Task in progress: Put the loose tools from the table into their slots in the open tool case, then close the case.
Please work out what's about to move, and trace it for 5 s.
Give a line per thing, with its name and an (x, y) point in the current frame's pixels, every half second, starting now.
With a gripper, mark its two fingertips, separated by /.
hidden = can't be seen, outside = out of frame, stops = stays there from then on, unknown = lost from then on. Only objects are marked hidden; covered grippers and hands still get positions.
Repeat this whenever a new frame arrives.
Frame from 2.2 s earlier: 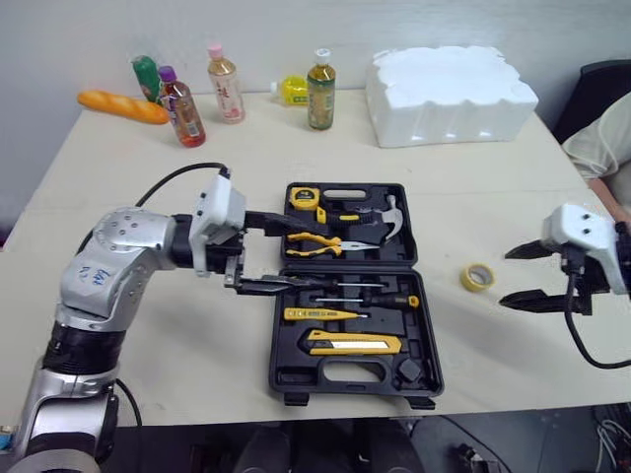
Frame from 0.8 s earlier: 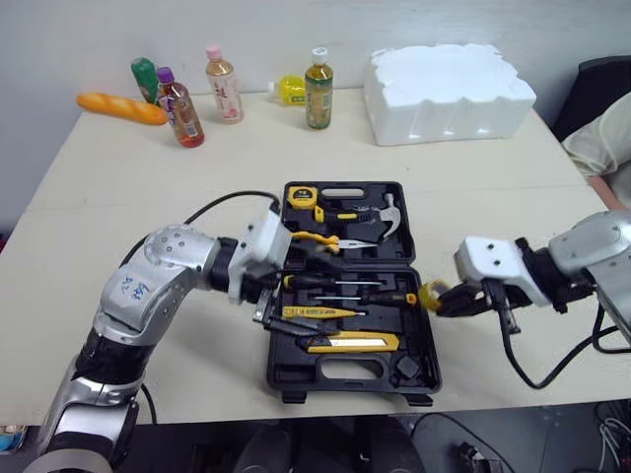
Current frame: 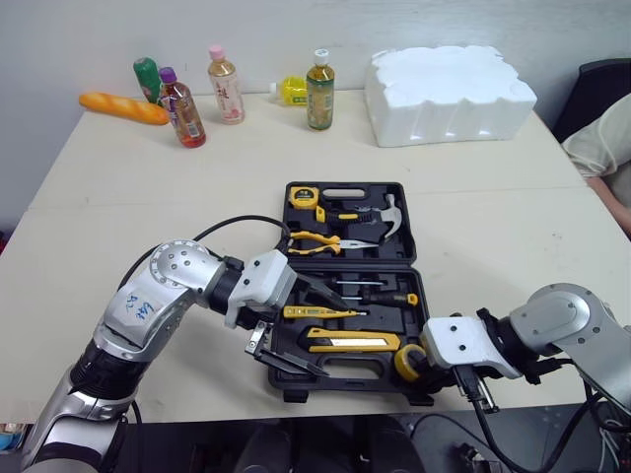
left gripper: (349, 308)/(329, 375) (347, 304)/(328, 369) (345, 300)/(328, 363) (341, 304)/(323, 368) (336, 301)/(316, 363) (313, 285)/(300, 325) (280, 263)/(278, 268) (275, 261)/(276, 268) (246, 256)/(258, 275) (280, 242)/(281, 250) (290, 239)/(288, 245)
right gripper: (410, 356)/(414, 375) (402, 346)/(405, 362) (394, 337)/(395, 349) (385, 363)/(385, 371) (381, 368)/(381, 375) (394, 331)/(394, 337) (417, 272)/(417, 277) (411, 257)/(409, 265) (443, 248)/(428, 271) (398, 238)/(397, 247) (385, 237)/(386, 243)

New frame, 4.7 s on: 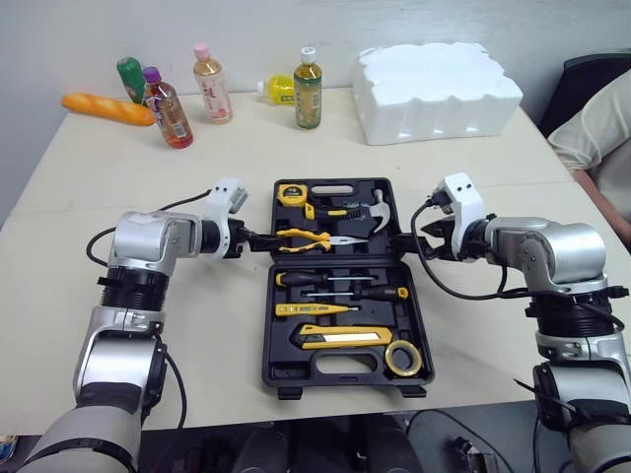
yellow tape roll: (402, 358) (402, 358) (402, 358) (413, 332) (402, 321) hidden hidden hidden hidden hidden hidden
black plastic tool case: (343, 287) (343, 287) (343, 287) (348, 256) (348, 242) (346, 284) (342, 320) (341, 315) (341, 303) (348, 307) (352, 308)
left gripper: (287, 239)/(285, 245) (293, 239)/(290, 245) (290, 241)/(288, 247) (286, 228)/(285, 234) (281, 216)/(281, 222) (210, 253)/(226, 277) (174, 281)/(195, 315) (214, 272)/(225, 295) (271, 256)/(271, 265) (286, 275)/(284, 280) (365, 260)/(367, 264)
right gripper: (387, 238)/(388, 244) (384, 236)/(385, 242) (386, 232)/(387, 237) (399, 227)/(401, 234) (411, 212)/(409, 219) (462, 250)/(448, 286) (493, 329)/(483, 387) (465, 351)/(463, 393) (418, 333)/(417, 346) (424, 309)/(424, 315) (450, 307)/(450, 312)

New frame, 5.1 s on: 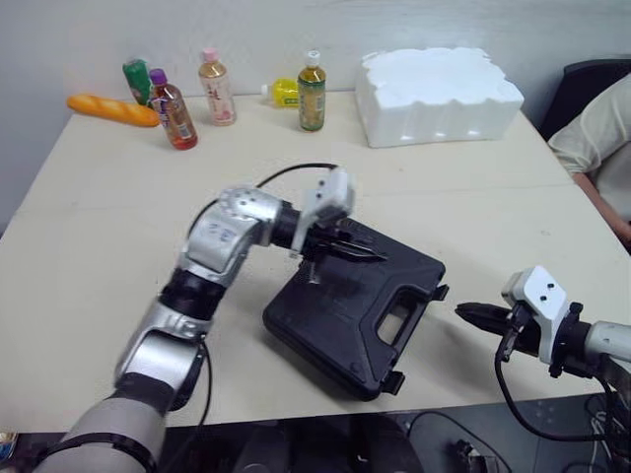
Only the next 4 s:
left gripper: (385, 255)/(387, 259) (398, 267)/(399, 271) (412, 278)/(410, 283) (403, 292)/(400, 298) (380, 308)/(376, 314) (356, 324)/(352, 330) (352, 345)/(347, 351) (362, 354)/(357, 359) (353, 331)/(341, 348)
right gripper: (456, 307)/(456, 312) (443, 299)/(443, 304) (430, 291)/(430, 295) (423, 305)/(423, 310) (419, 335)/(419, 340) (415, 365)/(415, 370) (402, 381)/(402, 387) (387, 377)/(387, 383) (423, 354)/(416, 373)

